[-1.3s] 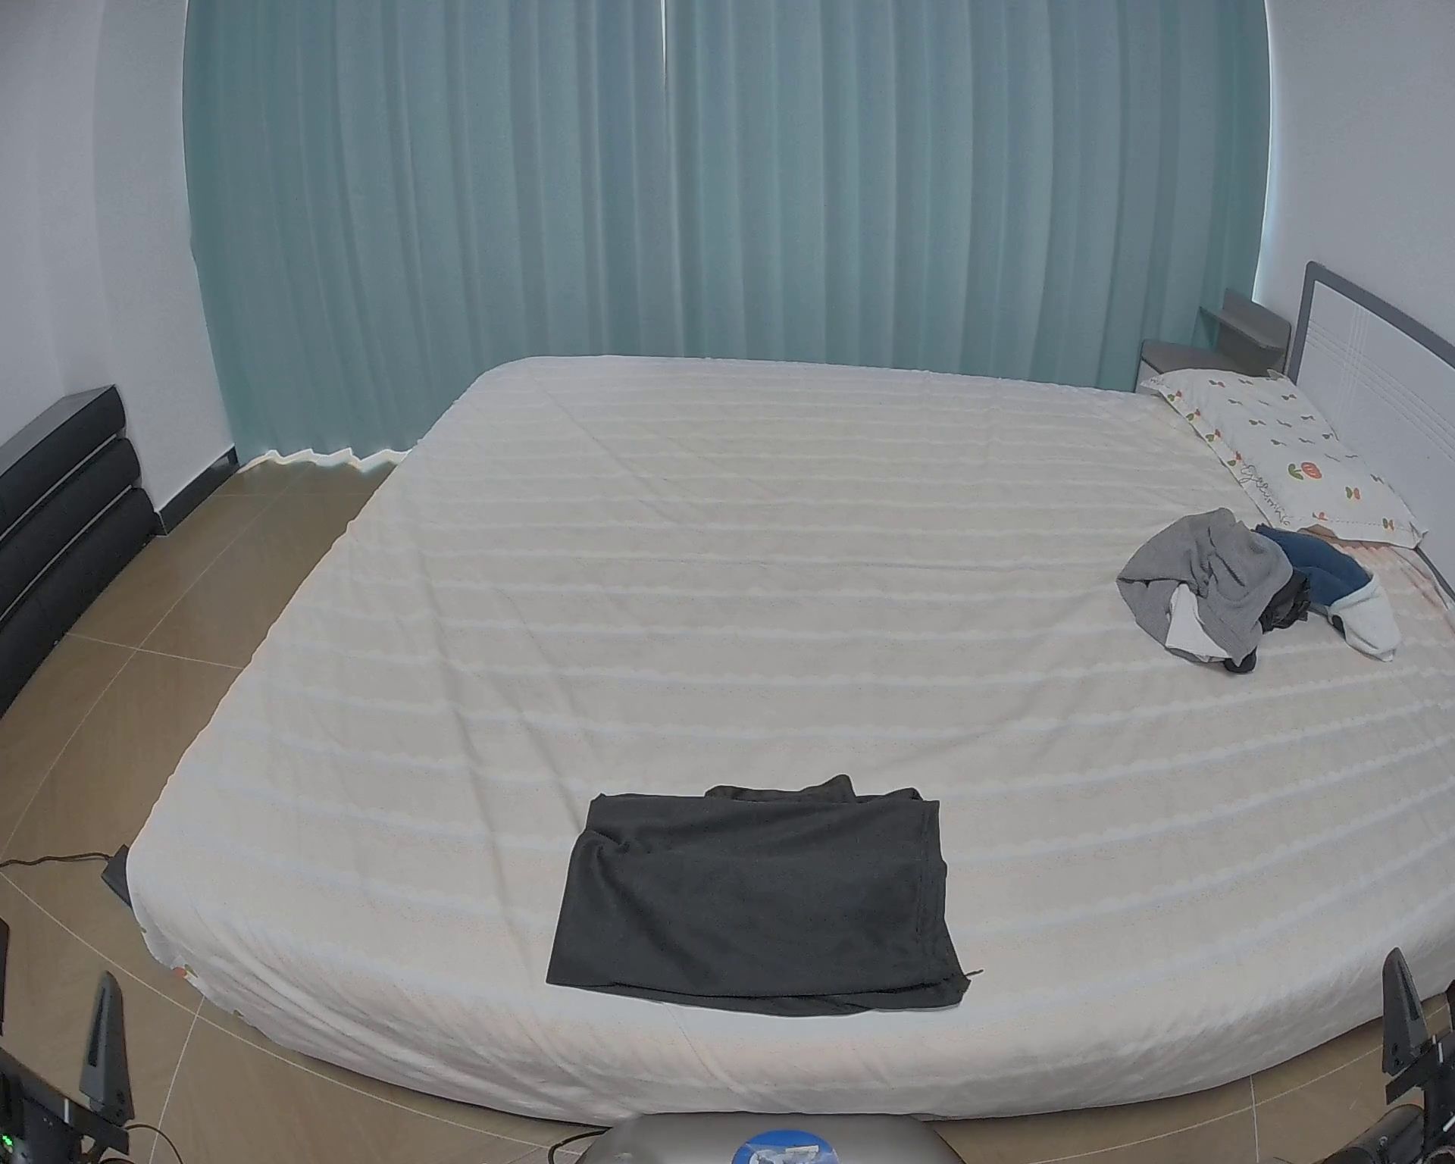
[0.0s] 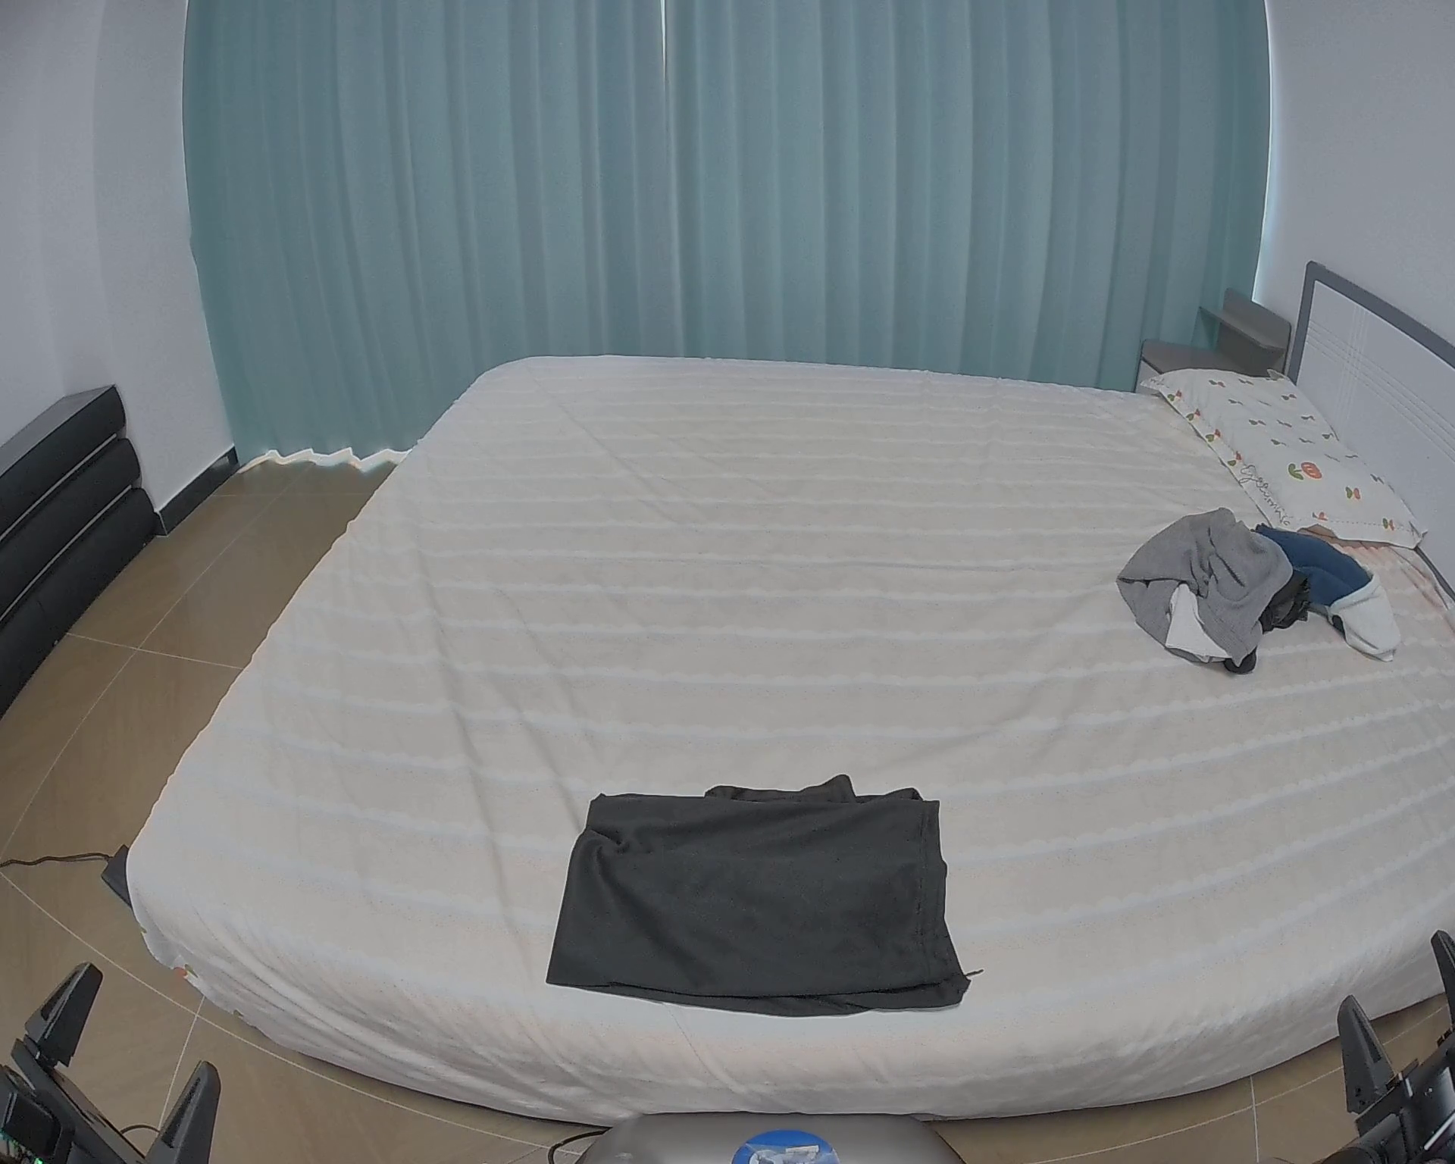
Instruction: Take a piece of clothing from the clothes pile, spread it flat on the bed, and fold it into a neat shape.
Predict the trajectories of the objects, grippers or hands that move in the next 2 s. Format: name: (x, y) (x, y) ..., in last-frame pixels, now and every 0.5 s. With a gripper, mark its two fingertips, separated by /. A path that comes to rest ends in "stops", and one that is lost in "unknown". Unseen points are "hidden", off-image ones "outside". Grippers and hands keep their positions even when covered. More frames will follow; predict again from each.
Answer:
robot's left gripper: (98, 970)/(208, 1064) (51, 960)/(148, 1005) (77, 973)/(183, 1035) stops

